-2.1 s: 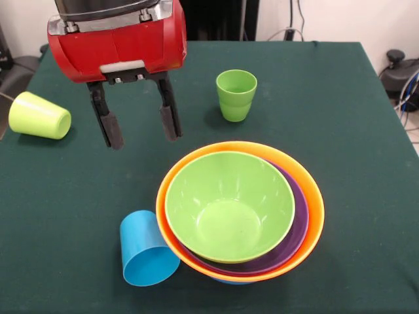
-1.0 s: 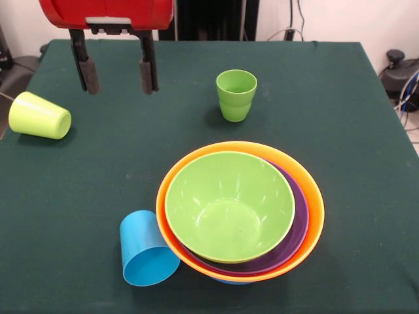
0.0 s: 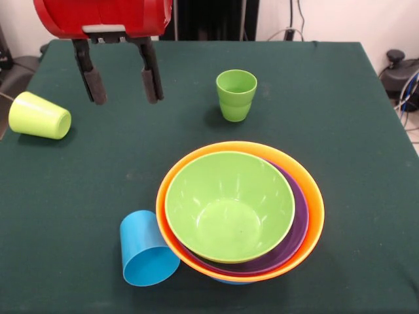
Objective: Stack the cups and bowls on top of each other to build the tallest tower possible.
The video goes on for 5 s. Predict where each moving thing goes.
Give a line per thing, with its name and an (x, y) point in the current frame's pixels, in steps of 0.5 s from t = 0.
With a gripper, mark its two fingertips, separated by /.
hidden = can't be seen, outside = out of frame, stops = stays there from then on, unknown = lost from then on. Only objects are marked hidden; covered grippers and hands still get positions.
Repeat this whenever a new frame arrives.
gripper: (150, 99)/(109, 99) (139, 117)/(103, 118) (110, 143)/(82, 143) (135, 152)/(108, 152) (193, 147)/(161, 150) (302, 141)/(264, 144) (333, 144)/(295, 146) (307, 146)/(271, 146) (282, 115)/(248, 115) (246, 81)/(215, 81) (251, 73)/(222, 73)

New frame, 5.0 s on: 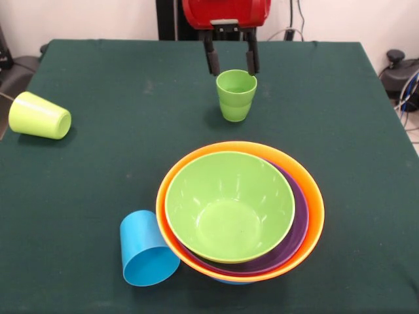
gripper: (251, 73)/(223, 73) (258, 72)/(232, 72) (254, 84)/(230, 84) (261, 98)/(239, 97) (265, 99)/(244, 99) (268, 85)/(245, 85) (271, 57)/(246, 57) (283, 53)/(257, 54) (284, 57)/(259, 57) (273, 74)/(250, 74) (267, 82)/(247, 82)

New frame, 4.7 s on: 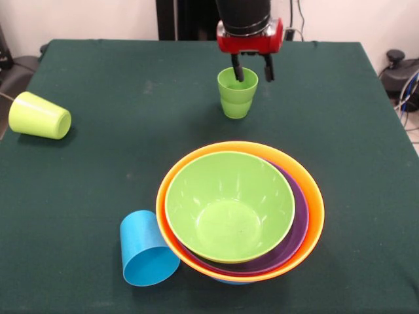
green ridged cup: (237, 92) (239, 89) (231, 82) (227, 88) (216, 91) (200, 97) (184, 132) (172, 191) (174, 232) (183, 237) (193, 211)
gripper: (268, 81)/(247, 80) (261, 83)/(253, 83) (254, 83)/(251, 83) (251, 81)/(249, 81) (238, 81)/(238, 81) (228, 82)/(228, 82) (221, 117)/(221, 117) (210, 180)/(210, 180) (214, 221)/(214, 221) (222, 218)/(222, 218) (231, 185)/(231, 185)

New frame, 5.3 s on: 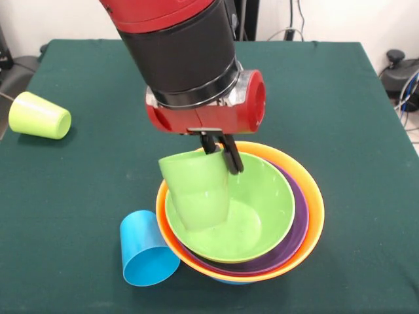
green ridged cup: (196, 188) (202, 166) (199, 149) (196, 147) (205, 151) (219, 154) (224, 164) (219, 177) (217, 178) (214, 179) (207, 199)
green bowl: (230, 207) (227, 202) (219, 189) (210, 177) (213, 176) (219, 183) (219, 192) (217, 198) stops
purple bowl: (240, 215) (240, 215) (230, 205) (219, 192) (219, 191) (221, 201) (218, 210) (217, 218) stops
orange bowl: (240, 211) (240, 211) (230, 203) (218, 193) (218, 194) (221, 202) (218, 210) (217, 215) stops
blue bowl: (233, 230) (233, 230) (229, 229) (222, 226) (221, 225) (220, 229) (217, 233) stops
blue cup: (148, 249) (148, 249) (148, 249) (148, 249) (148, 249) (146, 250) (138, 252) (128, 254) (130, 253) (136, 252) (137, 252)
gripper: (232, 171)/(232, 171) (234, 151)/(234, 151) (227, 126)/(227, 126) (217, 133)/(217, 133) (230, 135)/(230, 135) (249, 136)/(249, 136) (255, 143)/(255, 143) (267, 147)/(236, 148) (264, 148)/(234, 149) (260, 137)/(229, 138) (247, 59)/(211, 62)

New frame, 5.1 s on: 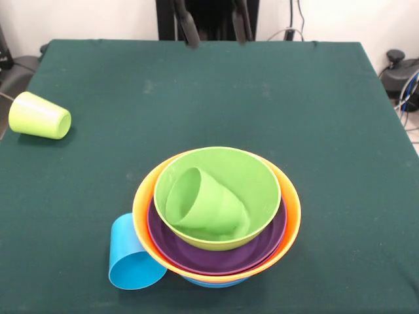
green ridged cup: (206, 203) (207, 191) (209, 192) (207, 195) (207, 194) (207, 197) (207, 194) (207, 199) (208, 190) (207, 198) (208, 191)
gripper: (241, 39)/(203, 42) (170, 4)/(128, 11) (46, 35)/(5, 45) (46, 98)/(10, 110) (77, 136)/(47, 148) (85, 142)/(56, 154) (74, 141)/(44, 152) (50, 143)/(19, 154) outside outside outside

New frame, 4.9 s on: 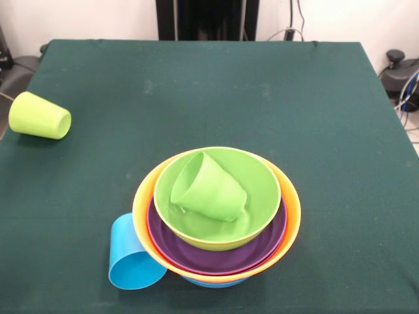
green ridged cup: (208, 188) (206, 200) (208, 190) (206, 198) (207, 193) (206, 199) (206, 198) (207, 194) (207, 198) (207, 195) (207, 200)
gripper: outside outside (24, 239)/outside (50, 252)/(20, 257) (60, 260)/(31, 266) (65, 266)/(35, 272) (75, 274)/(44, 280) (124, 288)/(93, 295) outside outside outside

